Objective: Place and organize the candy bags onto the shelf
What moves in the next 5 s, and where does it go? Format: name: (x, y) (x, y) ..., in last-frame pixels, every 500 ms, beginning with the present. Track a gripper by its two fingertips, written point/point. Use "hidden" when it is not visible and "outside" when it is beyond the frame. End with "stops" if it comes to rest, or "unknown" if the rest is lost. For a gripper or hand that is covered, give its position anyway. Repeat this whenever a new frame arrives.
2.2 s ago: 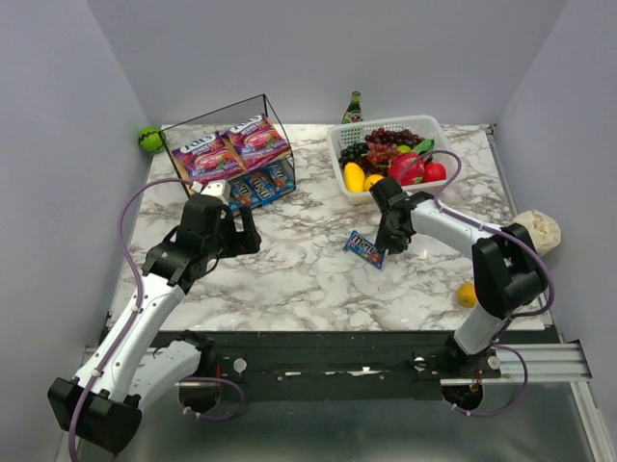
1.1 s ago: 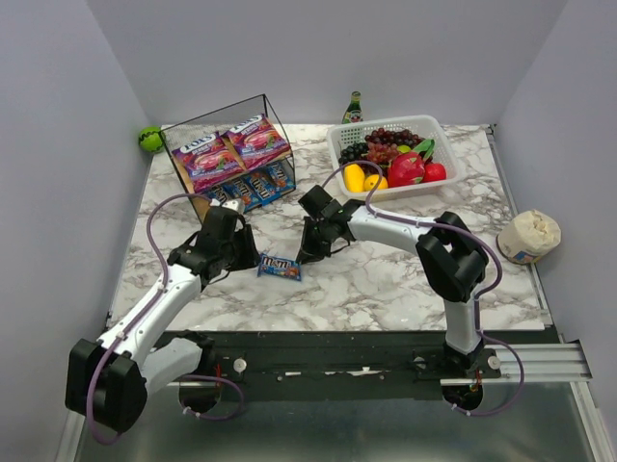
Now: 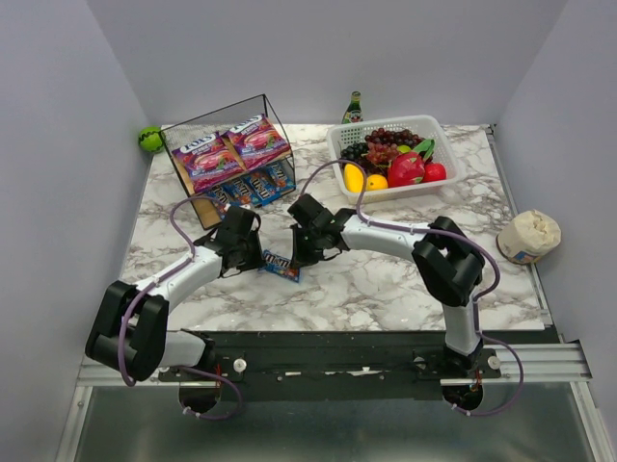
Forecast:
robot's left gripper: (264, 263)/(266, 263) (263, 262)/(265, 261) (262, 259)/(266, 259) (254, 248)/(275, 245) (250, 260)/(277, 251) (243, 285)/(264, 266) (241, 295)/(261, 274) (257, 258)/(286, 258) (265, 256)/(285, 275) (278, 270)/(289, 289) (282, 277)/(287, 288)
robot's right gripper: (292, 267)/(293, 267) (296, 271)/(297, 271) (315, 275)/(315, 275) (316, 265)/(317, 265) (298, 266)/(298, 266) (289, 255)/(289, 255) (305, 265)/(305, 265) (311, 259)/(315, 259) (351, 250)/(359, 252) stops

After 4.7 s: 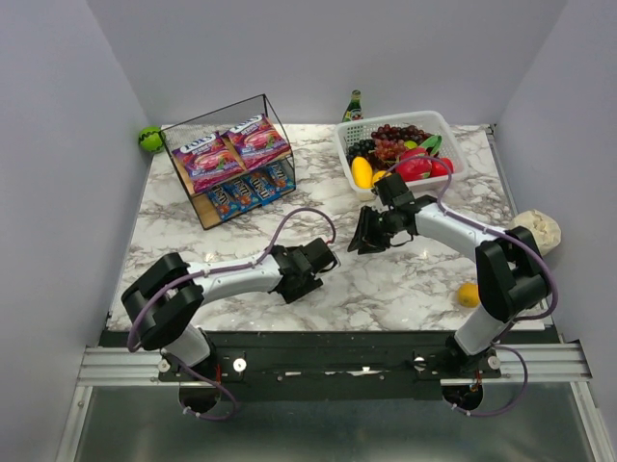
blue M&M's candy bag: hidden (274, 262) (255, 250) (227, 227) (221, 209) (215, 203) hidden hidden hidden hidden hidden
robot's left gripper: (278, 272)/(288, 292) (284, 281)/(285, 283) (272, 273)/(272, 273) (238, 244)/(238, 244) (231, 226)/(231, 226) (220, 217)/(220, 217) (212, 212)/(212, 212) (209, 215)/(209, 215) (206, 209)/(206, 209) (203, 206)/(211, 217) (208, 216)/(217, 226)

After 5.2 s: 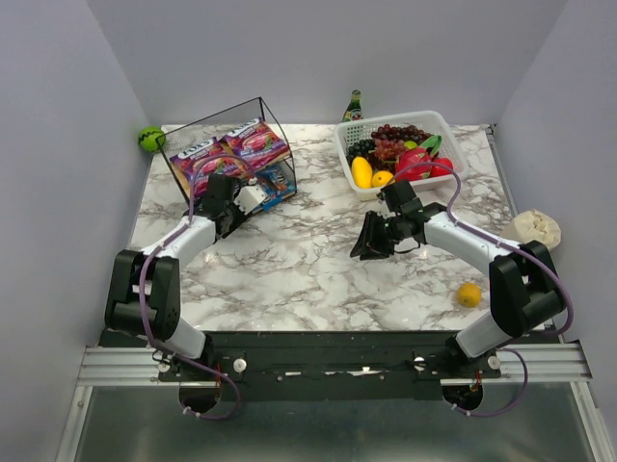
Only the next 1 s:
robot's left gripper: (214, 213)/(224, 225) (225, 210)/(236, 223) (236, 206)/(252, 219)

